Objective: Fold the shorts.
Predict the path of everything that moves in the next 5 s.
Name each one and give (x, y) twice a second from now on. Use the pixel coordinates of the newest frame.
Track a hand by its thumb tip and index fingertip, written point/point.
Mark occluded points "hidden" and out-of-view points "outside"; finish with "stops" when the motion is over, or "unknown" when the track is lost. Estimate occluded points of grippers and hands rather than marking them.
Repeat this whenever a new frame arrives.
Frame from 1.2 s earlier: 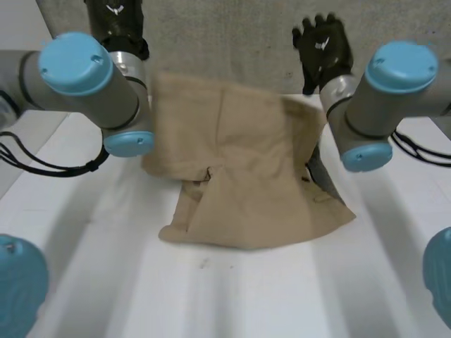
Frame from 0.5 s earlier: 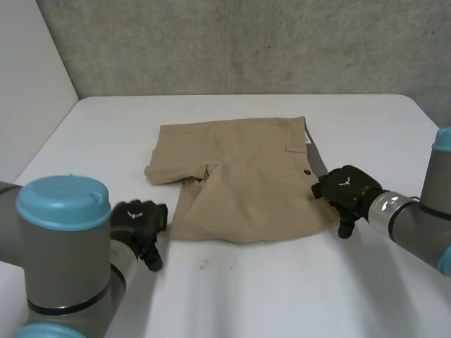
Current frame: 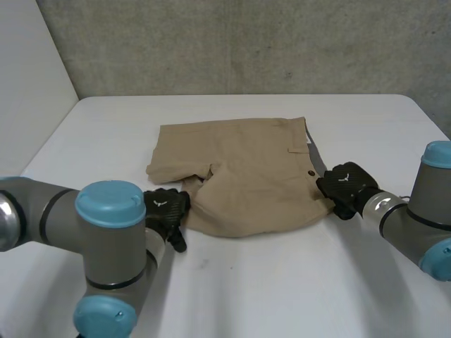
khaki shorts: (244, 177) (245, 175) (247, 174) (247, 176) (248, 179) (248, 180) (248, 180) (243, 169) (253, 175) (258, 162) (253, 189)
left black robot hand: (181, 249)/(187, 202) (187, 215)/(196, 182) (192, 180)/(190, 143) (189, 195)/(194, 159) (186, 211)/(197, 175) (184, 218)/(198, 186) (183, 215)/(196, 189) (119, 154)/(122, 136) (148, 127)/(153, 101) (160, 109)/(165, 88) (138, 151)/(142, 132)
right black robot hand: (340, 214)/(322, 192) (340, 208)/(328, 192) (344, 196)/(334, 180) (343, 205)/(332, 188) (342, 214)/(330, 197) (341, 219)/(329, 203) (341, 220)/(330, 204) (377, 153)/(370, 137) (356, 142)/(347, 128) (343, 123)/(335, 107) (355, 168)/(346, 155)

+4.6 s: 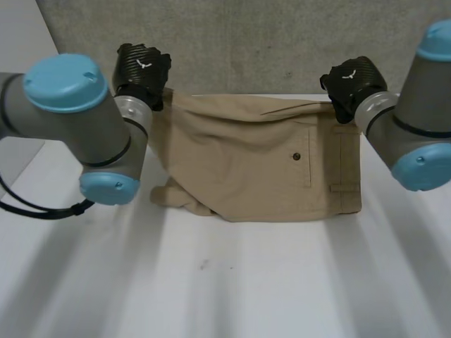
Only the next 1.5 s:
khaki shorts: (259, 158) (252, 196) (259, 194) (266, 191)
left black robot hand: (160, 105)/(166, 86) (133, 162)/(137, 144) (156, 149)/(161, 116) (179, 135)/(186, 89)
right black robot hand: (342, 118)/(333, 102) (358, 180)/(349, 168) (356, 166)/(345, 133) (354, 151)/(340, 99)

